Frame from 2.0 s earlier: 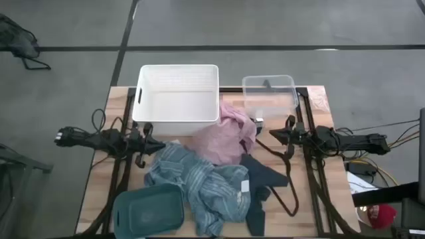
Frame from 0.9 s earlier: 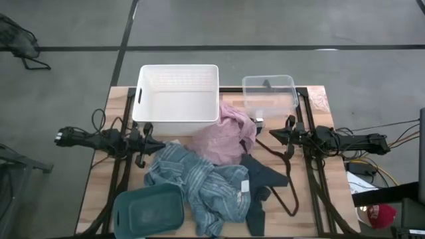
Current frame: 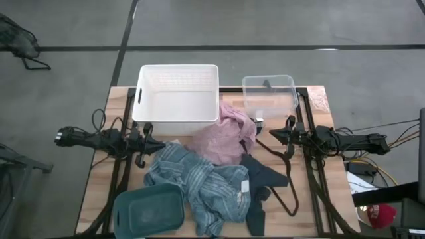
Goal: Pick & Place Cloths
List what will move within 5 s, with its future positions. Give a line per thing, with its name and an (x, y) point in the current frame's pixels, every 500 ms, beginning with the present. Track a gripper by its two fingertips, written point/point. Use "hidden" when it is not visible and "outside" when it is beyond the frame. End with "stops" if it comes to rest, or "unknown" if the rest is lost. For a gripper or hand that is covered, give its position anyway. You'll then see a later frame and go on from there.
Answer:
blue striped shirt: (199, 186) (199, 186) (199, 186) (199, 186) (199, 186) (199, 186) (199, 186) (198, 184) (198, 183) (197, 168) (195, 145)
robot's right gripper: (268, 132)/(268, 132) (269, 132)/(269, 132) (267, 133)/(267, 133) (259, 149)/(259, 149) (232, 167)/(232, 165) (213, 188)/(214, 178) (208, 195)/(209, 183) (209, 189)/(209, 183) (209, 185)/(209, 184) (208, 164)/(209, 163) (209, 129)/(209, 128)

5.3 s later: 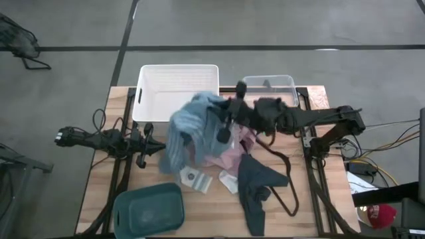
blue striped shirt: (195, 131) (197, 86) (193, 97) (189, 107) (187, 113) (187, 112) (187, 111) (186, 106) (186, 102) (189, 105) (190, 106)
robot's right gripper: (206, 102)/(206, 102) (221, 46)/(222, 45) (195, 71)/(196, 70) (186, 96)/(188, 94) (192, 98)/(196, 89) (194, 129)/(195, 118) (197, 121)/(198, 116) (193, 109)/(193, 109) (203, 81)/(203, 81) (203, 95)/(205, 93) (198, 101)/(203, 93)

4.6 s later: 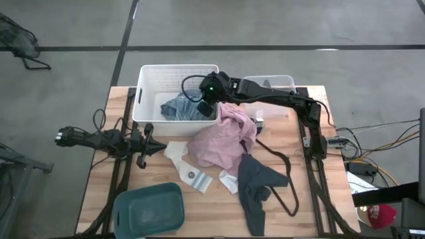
pink shirt: (224, 138) (224, 138) (224, 138) (224, 138) (224, 138) (223, 139) (217, 143) (210, 146) (202, 142) (195, 124) (193, 87)
robot's right gripper: (203, 95)/(205, 92) (197, 106)/(202, 97) (200, 137)/(202, 125) (213, 151)/(216, 137) (217, 154)/(220, 140) (219, 154)/(220, 150) (208, 157)/(209, 157) (202, 150)/(202, 150) (202, 142)/(202, 142) (202, 118)/(202, 118) (202, 74)/(202, 73)

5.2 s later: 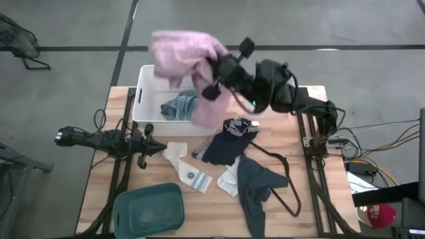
pink shirt: (195, 69) (187, 76) (180, 83) (173, 90) (185, 98) (190, 104) (187, 105) stops
robot's right gripper: (206, 51)/(206, 51) (202, 30)/(203, 30) (198, 34)/(198, 34) (170, 66)/(170, 66) (191, 84)/(191, 84) (189, 99)/(189, 99) (186, 103)/(188, 98) (184, 98)/(189, 87) (188, 106)/(191, 95) (194, 124)/(195, 117) (206, 155)/(206, 155)

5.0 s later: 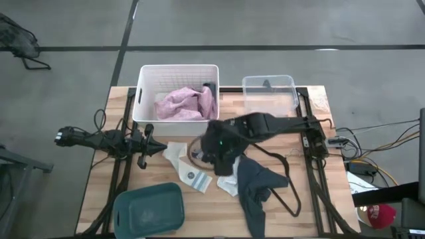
dark gray underwear: (257, 191) (257, 191) (257, 191) (257, 191) (257, 191) (255, 191) (251, 186) (247, 173) (252, 131) (257, 89) (261, 86)
robot's right gripper: (206, 155)/(206, 155) (232, 173)/(232, 173) (243, 181)/(243, 181) (253, 181)/(253, 181) (255, 186)/(256, 184) (251, 187)/(254, 181) (246, 184)/(246, 184) (247, 159)/(247, 159) (249, 123)/(249, 122) (262, 81)/(262, 81) (277, 67)/(277, 66)

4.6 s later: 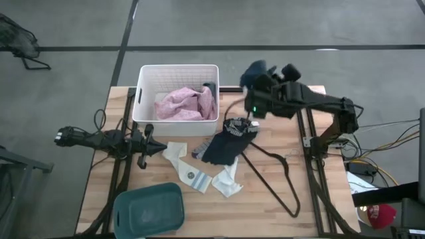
dark gray underwear: (258, 81) (261, 87) (262, 92) (260, 96) stops
navy Puma boxer briefs: (230, 141) (230, 141) (230, 141) (230, 141) (230, 141) (230, 141) (230, 141) (229, 142) (228, 143) (226, 145) (222, 147)
robot's right gripper: (267, 75)/(267, 74) (275, 71)/(275, 71) (264, 97)/(266, 94) (254, 102)/(260, 95) (238, 125)/(240, 118) (237, 136)/(239, 130) (233, 139)/(236, 132) (237, 135)/(239, 132) (236, 140)/(236, 140) (226, 144)/(226, 144) (216, 139)/(216, 139)

